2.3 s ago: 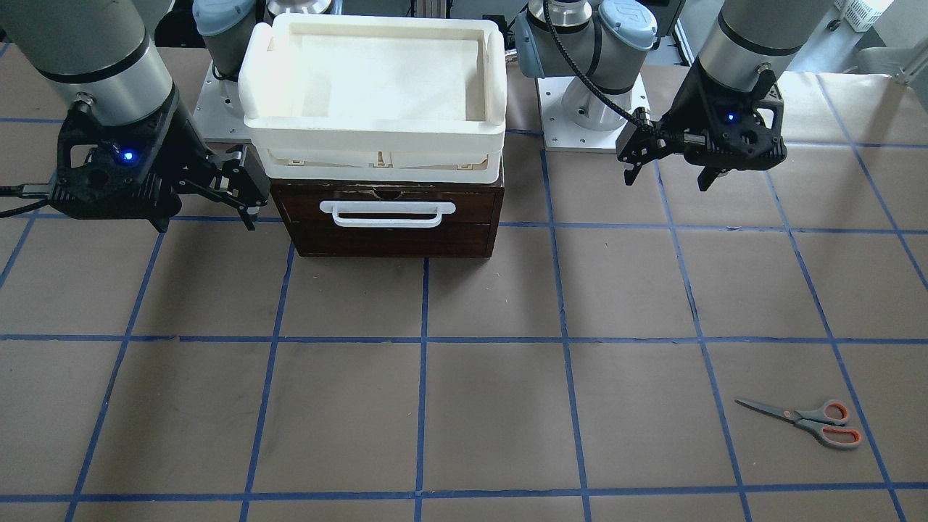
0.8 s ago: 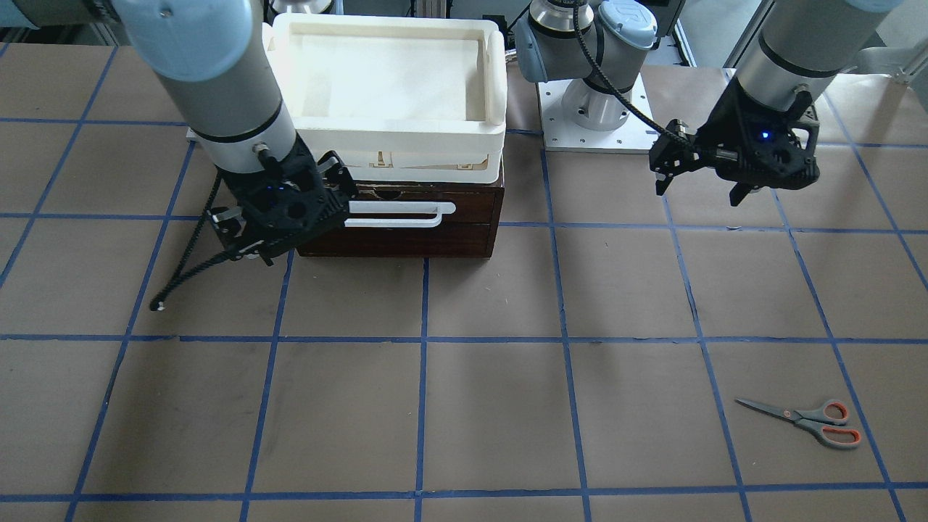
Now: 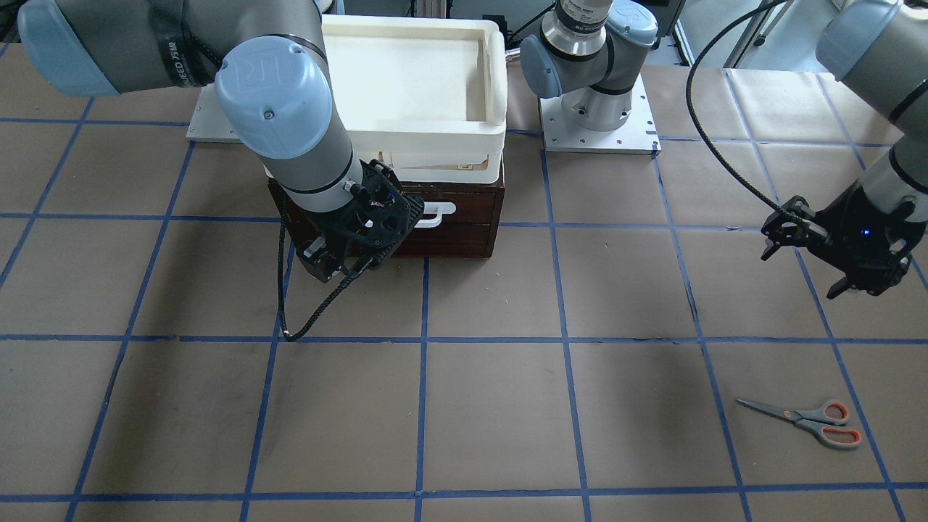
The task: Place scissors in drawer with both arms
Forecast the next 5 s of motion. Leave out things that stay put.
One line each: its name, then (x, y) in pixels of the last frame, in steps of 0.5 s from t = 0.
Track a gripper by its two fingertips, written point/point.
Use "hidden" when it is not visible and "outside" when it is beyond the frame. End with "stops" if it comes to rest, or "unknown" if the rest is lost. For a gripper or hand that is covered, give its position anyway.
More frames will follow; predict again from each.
orange-handled scissors: (806, 421) (806, 421) (806, 421) (806, 421) (806, 421) (806, 421) (808, 421) (809, 422) (812, 410) (815, 396) (814, 383)
robot's left gripper: (825, 294)/(764, 259) (836, 362)/(787, 316) (837, 404)/(802, 352) (827, 435)/(804, 381) (824, 450)/(807, 400) (808, 457)/(793, 408) (804, 456)/(790, 410) (805, 451)/(794, 414) (803, 441)/(798, 424) (808, 428)/(803, 410) (811, 382)/(805, 363)
robot's right gripper: (386, 218)/(346, 267) (375, 211)/(352, 265) (373, 212)/(363, 268) (384, 219)/(377, 275) (384, 216)/(377, 271) (383, 217)/(377, 272) (380, 214)/(374, 268) (380, 213)/(374, 268) (380, 215)/(375, 270) (382, 222)/(377, 276) (384, 227)/(380, 281)

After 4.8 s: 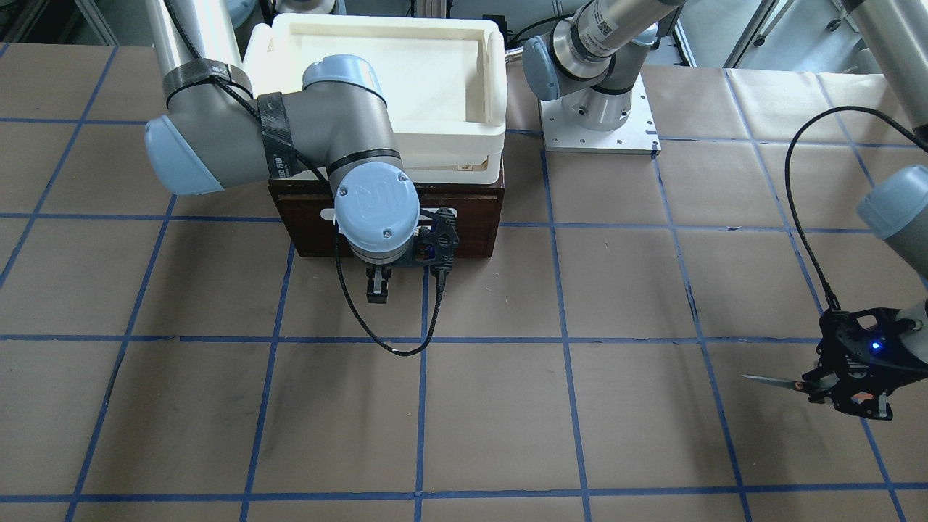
orange-handled scissors: (816, 389) (811, 375) (806, 362) (802, 352) (802, 352) (802, 352) (797, 353) (788, 353) (748, 347) (648, 328) (554, 304)
wooden drawer with white handle: (387, 194) (387, 202) (386, 210) (385, 221) (384, 238) (382, 249) stops
robot's left gripper: (810, 402)/(804, 383) (804, 370)/(799, 351) (796, 366)/(791, 347) (795, 366)/(790, 346) (795, 366)/(790, 347) (795, 366)/(790, 347) (793, 367)/(788, 348) (792, 367)/(787, 348) (751, 361)/(747, 341) (650, 344)/(649, 324) (541, 314)/(542, 295)
robot's right gripper: (383, 224)/(378, 279) (386, 235)/(382, 290) (384, 253)/(379, 309) (381, 282)/(374, 340) (378, 309)/(369, 368) (376, 326)/(365, 387) (380, 328)/(368, 389) (359, 305)/(334, 370) (247, 212)/(196, 274) (224, 154)/(152, 194) (212, 144)/(130, 165)

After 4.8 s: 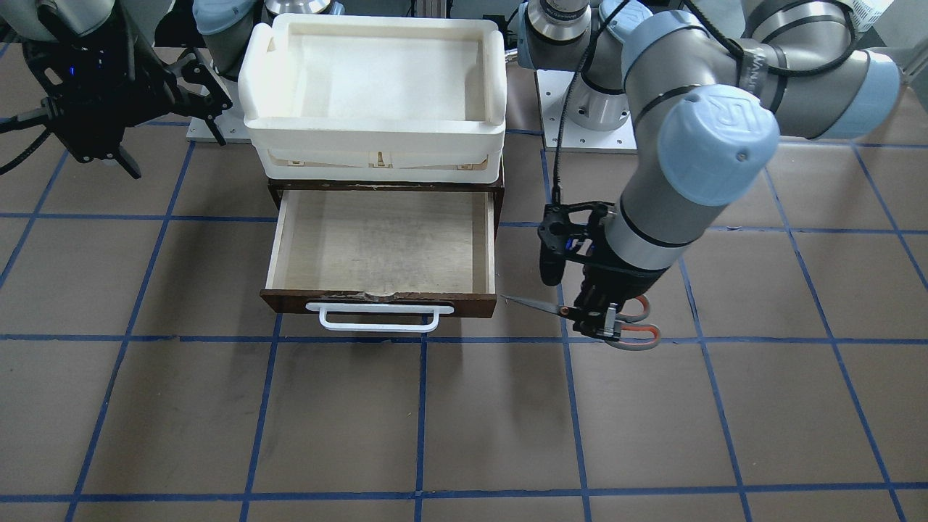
orange-handled scissors: (592, 318) (503, 286) (460, 265) (439, 253) (430, 252) (430, 262) stops
robot's left gripper: (580, 328)/(580, 308) (495, 297)/(497, 278) (446, 272)/(450, 255) (425, 258)/(431, 241) (419, 254)/(425, 238) (419, 256)/(424, 239) (415, 270)/(426, 219) (448, 275)/(424, 222) (558, 294)/(491, 264) (667, 281)/(593, 276) (706, 251)/(636, 253)
robot's right gripper: (221, 143)/(142, 171) (212, 145)/(130, 158) (227, 146)/(146, 152) stops

